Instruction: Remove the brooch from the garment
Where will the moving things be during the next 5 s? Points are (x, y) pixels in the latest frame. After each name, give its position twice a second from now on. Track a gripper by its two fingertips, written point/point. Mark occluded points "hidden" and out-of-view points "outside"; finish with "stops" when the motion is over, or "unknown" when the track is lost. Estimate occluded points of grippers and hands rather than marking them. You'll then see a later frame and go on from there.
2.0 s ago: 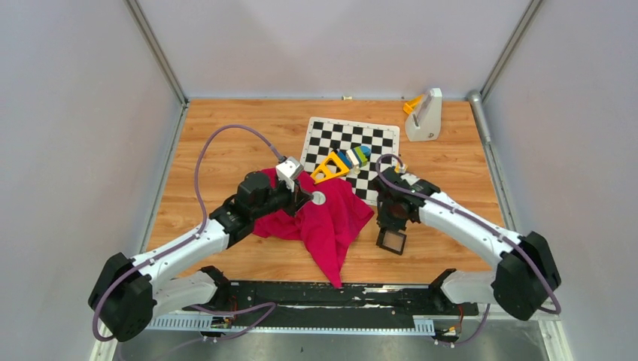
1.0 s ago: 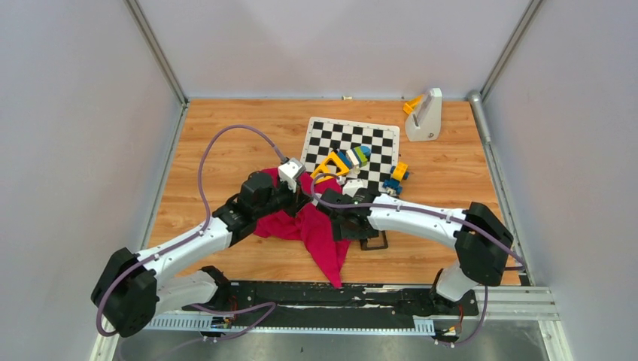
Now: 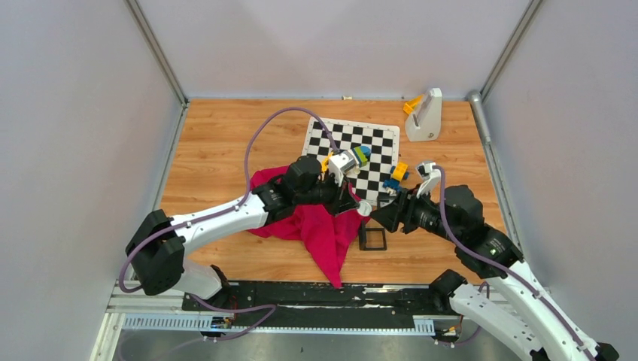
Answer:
small round brooch: (364, 207) (360, 205) (350, 199) (344, 202) (342, 210) (341, 212) (341, 211) (341, 210) (346, 201) hidden hidden
robot's left gripper: (359, 205)/(359, 205) (356, 202)/(356, 202) (343, 185)/(343, 185) (340, 197)/(340, 197) (338, 207)/(338, 207) (338, 208)/(338, 208) (339, 209)/(339, 209) (339, 208)/(339, 208) (339, 199)/(340, 217) (337, 193)/(342, 222) (340, 202)/(346, 232)
robot's right gripper: (371, 213)/(381, 210) (365, 206)/(385, 204) (351, 206)/(367, 199) (347, 210)/(359, 198) (345, 214)/(353, 202) (343, 214)/(348, 203) (339, 218)/(343, 209) (338, 218)/(342, 210) (351, 205)/(360, 200) (379, 213)/(392, 213) (382, 227)/(395, 230)

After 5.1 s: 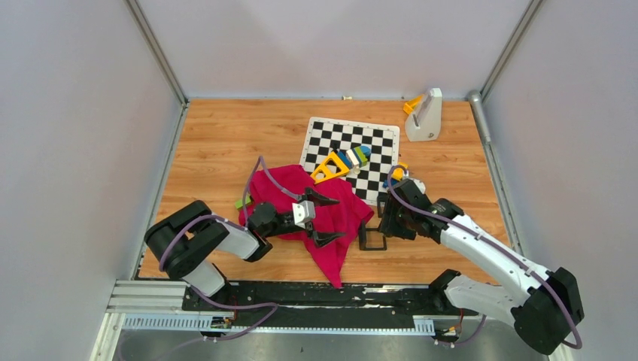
robot's left gripper: (341, 204)/(346, 233) (341, 203)/(347, 232) (341, 204)/(347, 233) (342, 205)/(347, 234) (342, 205)/(347, 234) (342, 206)/(347, 235) (342, 208)/(346, 236) (344, 208)/(347, 234) (345, 211)/(348, 235) (348, 216)/(349, 234) (359, 229)/(359, 229)
robot's right gripper: (381, 230)/(394, 233) (370, 235)/(382, 238) (369, 236)/(381, 239) (370, 236)/(383, 238) (370, 236)/(382, 238) (369, 234)/(384, 237) (369, 224)/(387, 227) (365, 230)/(377, 231) (367, 231)/(370, 232) (377, 233)/(382, 234) (394, 231)/(395, 232)

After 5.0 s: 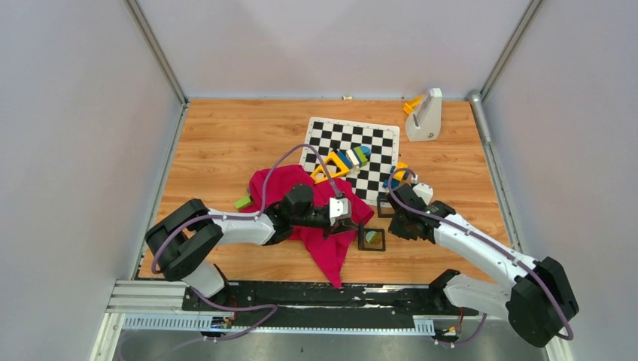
small round brooch: (373, 237) (372, 237) (368, 238) (367, 238) (367, 238) (367, 238) hidden hidden (402, 237) stops
crimson garment: (312, 213) (312, 213) (312, 213) (312, 213) (312, 213) (312, 213) (311, 213) (309, 213) (306, 213) (305, 209) (305, 189)
black square display box: (372, 239) (371, 239) (367, 239) (367, 239) (367, 239) (367, 240) (379, 240) (399, 239) stops
robot's left gripper: (359, 229)/(359, 229) (358, 233)/(358, 233) (367, 236)/(367, 236) (365, 239)/(365, 239) (336, 195)/(346, 212) (283, 197)/(309, 206) (274, 204)/(300, 209) (260, 196)/(285, 196) (261, 159)/(286, 164) (285, 171)/(289, 172) (282, 144)/(282, 144)
robot's right gripper: (394, 231)/(395, 231) (388, 238)/(388, 238) (381, 238)/(382, 238) (383, 236)/(384, 236) (367, 228)/(368, 229) (345, 245)/(345, 245) (365, 240)/(366, 240) (372, 231)/(379, 233) (329, 213)/(341, 214) (322, 216)/(323, 216) (342, 154)/(343, 154)

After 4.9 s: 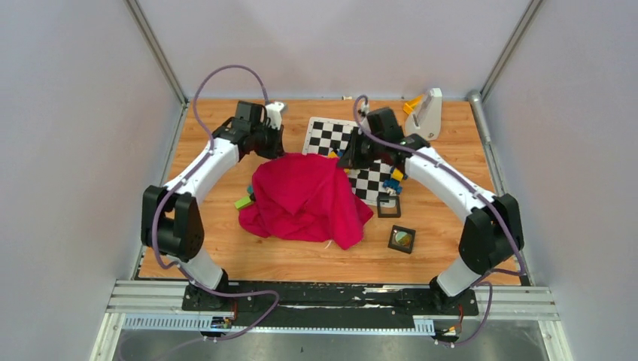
crimson garment: (304, 200) (309, 125) (298, 180) (304, 194) (305, 200) (306, 206) (305, 206) (304, 206) (311, 202) (307, 199) (300, 140)
robot's left gripper: (284, 154)/(284, 154) (245, 61)/(245, 61) (256, 148)/(256, 148) (269, 205)/(269, 205) (299, 257)/(299, 257) (288, 219)/(303, 220) (254, 197)/(271, 193) (259, 201)/(272, 196) (267, 198)/(267, 198) (251, 188)/(251, 188) (229, 71)/(229, 71)
robot's right gripper: (339, 165)/(339, 165) (367, 64)/(368, 64) (306, 210)/(306, 209) (328, 253)/(329, 252) (356, 221)/(357, 221) (339, 223)/(350, 222) (293, 227)/(306, 220) (291, 228)/(291, 228) (314, 257)/(314, 257) (307, 293)/(307, 292) (363, 104)/(364, 104)

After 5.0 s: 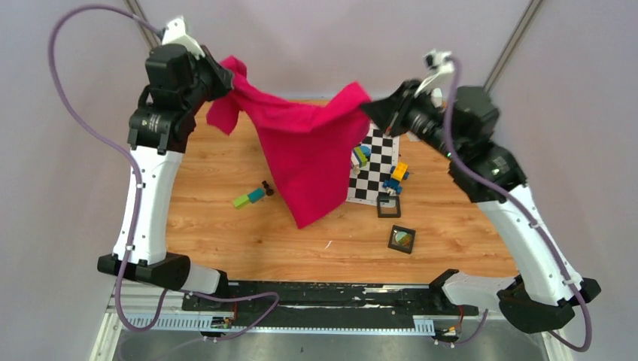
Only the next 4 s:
crimson garment: (301, 141) (282, 135) (264, 121) (277, 118) (278, 151) (286, 183) (293, 205) stops
robot's left gripper: (230, 73)/(230, 73) (202, 48)/(202, 48) (262, 26)/(262, 26) (294, 31)/(294, 31) (281, 80)/(281, 80) (262, 174)/(285, 171) (213, 164)/(242, 161) (211, 174)/(238, 172) (212, 172)/(239, 171)
robot's right gripper: (362, 107)/(363, 106) (377, 66)/(378, 66) (245, 164)/(245, 163) (181, 169)/(181, 168) (271, 202)/(272, 201) (312, 186)/(337, 177) (396, 156)/(425, 162) (419, 172)/(447, 177) (420, 177)/(448, 182)

